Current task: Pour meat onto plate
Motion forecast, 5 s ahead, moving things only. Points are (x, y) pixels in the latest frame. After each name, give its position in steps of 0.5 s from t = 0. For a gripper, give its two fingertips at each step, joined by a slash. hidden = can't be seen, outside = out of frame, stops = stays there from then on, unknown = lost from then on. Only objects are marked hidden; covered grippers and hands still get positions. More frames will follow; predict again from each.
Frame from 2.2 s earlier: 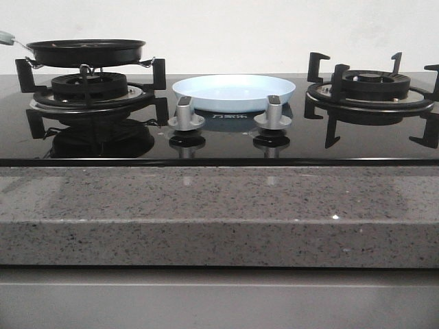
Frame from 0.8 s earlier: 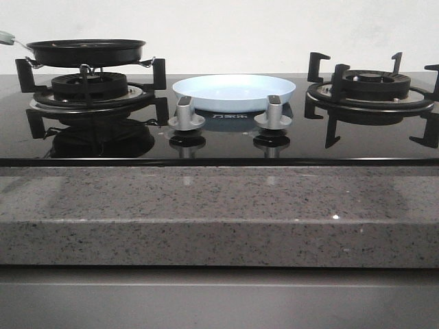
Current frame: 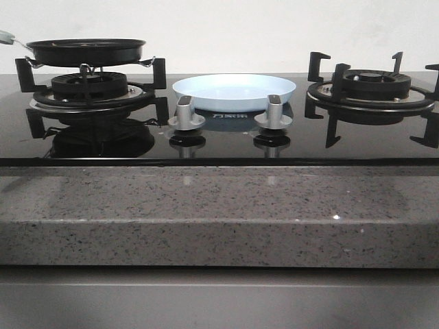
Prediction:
light blue plate: (234, 93) (234, 93) (234, 93) (234, 93) (234, 93) (234, 93) (234, 97) (234, 86) (232, 40) (240, 78) (242, 100)
robot's right gripper: outside outside outside (320, 21)/(356, 28) (279, 52)/(301, 57) (271, 80)/(290, 83) (276, 89)/(288, 90) (279, 86)/(280, 86) (284, 26)/(286, 26) (300, 48)/(302, 48) (301, 75)/(304, 76)

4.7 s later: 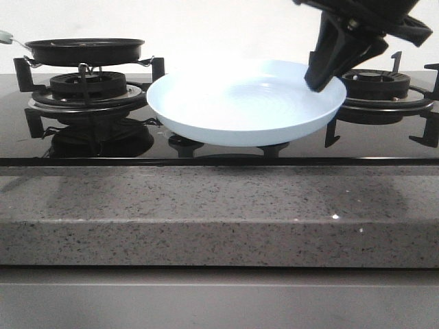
black frying pan: (84, 52) (84, 52) (84, 52) (84, 52) (84, 52) (84, 52) (84, 51) (92, 36) (121, 11) (164, 12) (195, 25)
brown meat pieces: hidden hidden hidden hidden hidden hidden hidden (89, 32) hidden (175, 17) (200, 44)

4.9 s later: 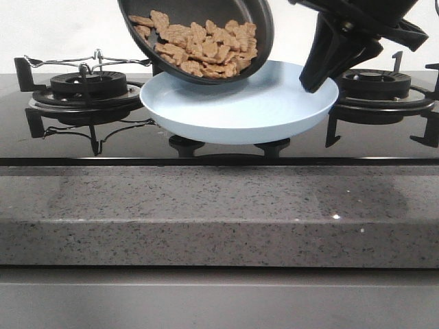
black frying pan: (195, 29) (197, 8) (175, 8) (153, 8) (130, 8) (97, 20) (88, 38) (88, 49) stops
brown meat pieces: (201, 47) (197, 28) (205, 53) (212, 78) (220, 103) stops

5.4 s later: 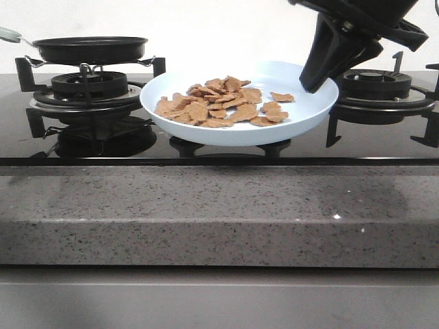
light blue plate: (239, 103) (241, 76) (243, 48) (229, 78) (231, 94) stops
brown meat pieces: (220, 103) (224, 75) (228, 46) (217, 79) (220, 93) stops
robot's right gripper: (301, 77)/(303, 78) (301, 77)/(303, 78) (300, 32)/(302, 32) (277, 64)/(279, 64) (275, 78)/(284, 80) (297, 9)/(315, 14) (415, 18)/outside outside outside outside outside

